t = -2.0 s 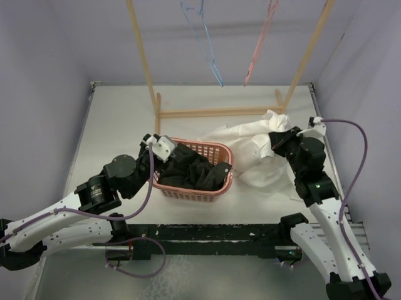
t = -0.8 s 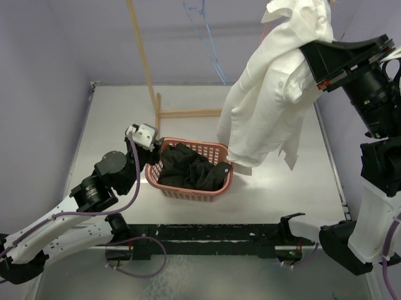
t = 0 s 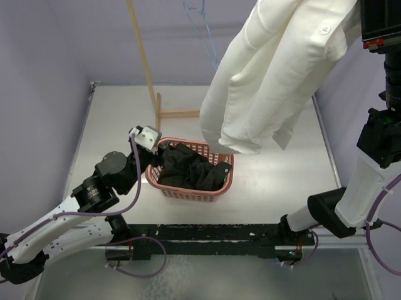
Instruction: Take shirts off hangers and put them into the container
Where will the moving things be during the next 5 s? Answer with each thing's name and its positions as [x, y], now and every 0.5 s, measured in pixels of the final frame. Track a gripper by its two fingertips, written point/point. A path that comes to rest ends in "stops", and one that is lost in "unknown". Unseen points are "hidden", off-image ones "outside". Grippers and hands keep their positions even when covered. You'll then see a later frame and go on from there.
white shirt: [276, 66] [255, 79] [221, 79] [202, 101] [202, 134] [195, 159] [193, 165] stops
robot's left gripper: [155, 131]/[169, 139] [142, 129]/[158, 136] [132, 128]/[148, 133] [122, 128]/[139, 131] stops
robot's right gripper: outside outside outside [206, 37]/[206, 37] [206, 98]/[206, 98] [190, 155]/[190, 155] [193, 172]/[193, 172] [190, 178]/[190, 178] [182, 160]/[194, 149] [202, 135]/[219, 126] [200, 137]/[210, 130]

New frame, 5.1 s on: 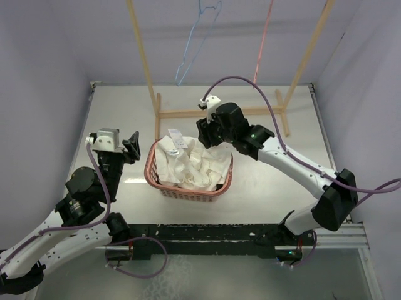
white shirt: [192, 164] [192, 164] [193, 162] [195, 157] [195, 148] [195, 162] [190, 168] [184, 168] stops
robot's left gripper: [120, 128]/[137, 130] [120, 128]/[137, 130] [120, 128]/[137, 130] [120, 128]/[137, 130] [119, 128]/[137, 130] [119, 128]/[137, 130] [120, 128]/[137, 130] [120, 128]/[138, 130] [125, 128]/[143, 131] [136, 127]/[157, 134] [105, 120]/[124, 116]
robot's right gripper: [200, 138]/[209, 132] [203, 141]/[209, 137] [204, 141]/[204, 141] [208, 135]/[208, 135] [206, 110]/[206, 110] [190, 147]/[190, 147] [186, 177]/[186, 177] [180, 181]/[181, 181] [182, 172]/[192, 164] [235, 147]/[256, 137] [264, 144]/[286, 145]

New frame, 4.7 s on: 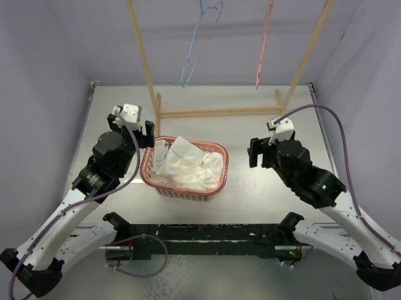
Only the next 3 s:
robot's left gripper: [131, 119]/[153, 124] [97, 129]/[115, 121] [105, 153]/[123, 145] [105, 158]/[123, 149] [106, 158]/[123, 149] [101, 159]/[120, 148] [101, 161]/[119, 149]
robot's right gripper: [249, 149]/[271, 143] [271, 144]/[289, 149] [269, 145]/[289, 152] [273, 150]/[292, 159] [277, 157]/[295, 166] stops

